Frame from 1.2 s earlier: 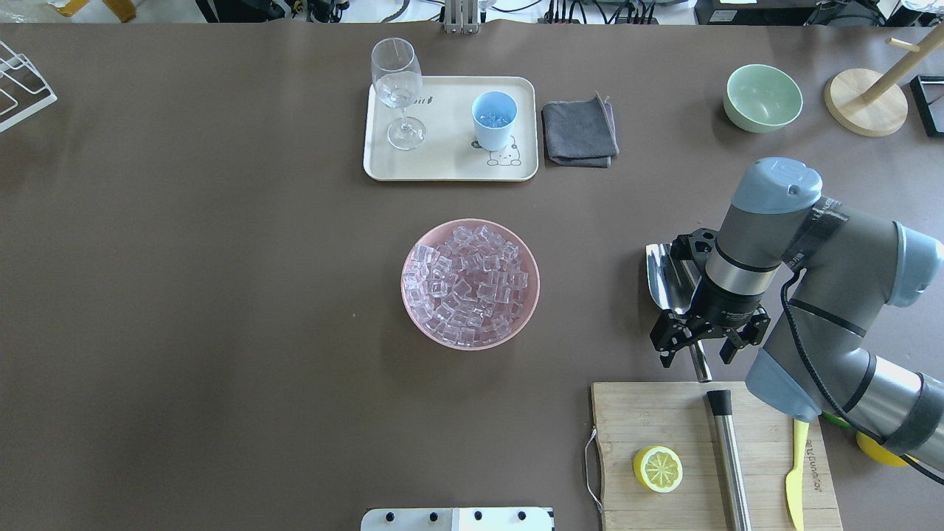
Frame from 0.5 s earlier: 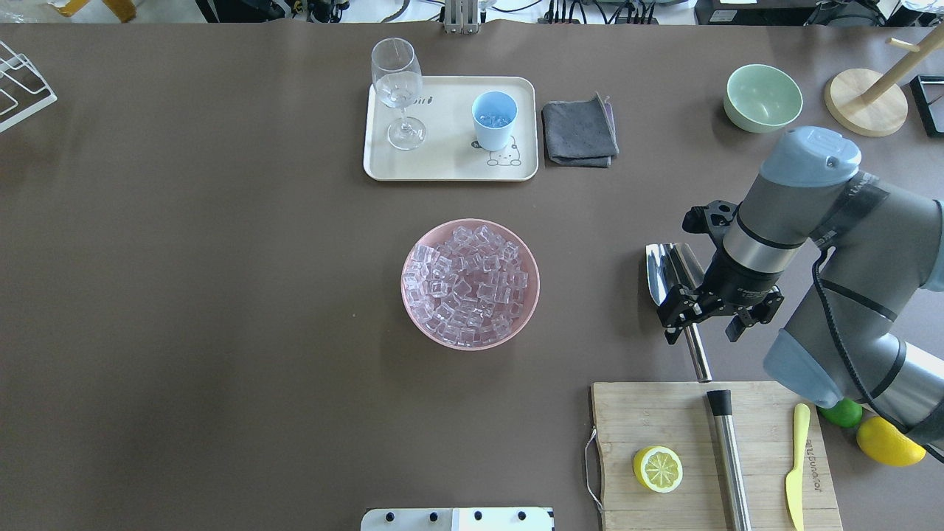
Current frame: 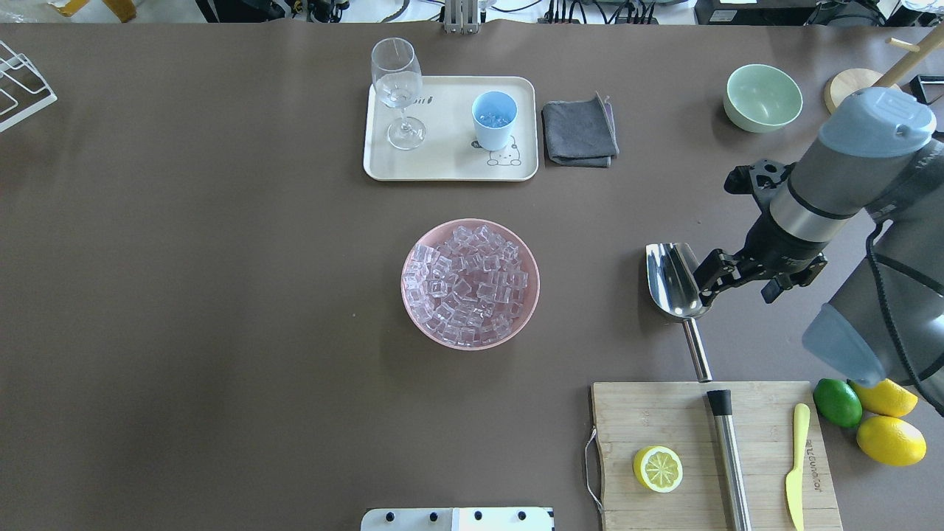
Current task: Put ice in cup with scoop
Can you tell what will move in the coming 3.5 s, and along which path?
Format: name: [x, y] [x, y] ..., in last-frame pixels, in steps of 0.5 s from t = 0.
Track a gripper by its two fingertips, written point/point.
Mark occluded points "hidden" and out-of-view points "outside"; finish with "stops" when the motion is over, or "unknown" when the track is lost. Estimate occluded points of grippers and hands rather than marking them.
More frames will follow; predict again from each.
robot's right gripper: [792, 275]/[851, 267] [938, 255]/outside outside outside outside stops

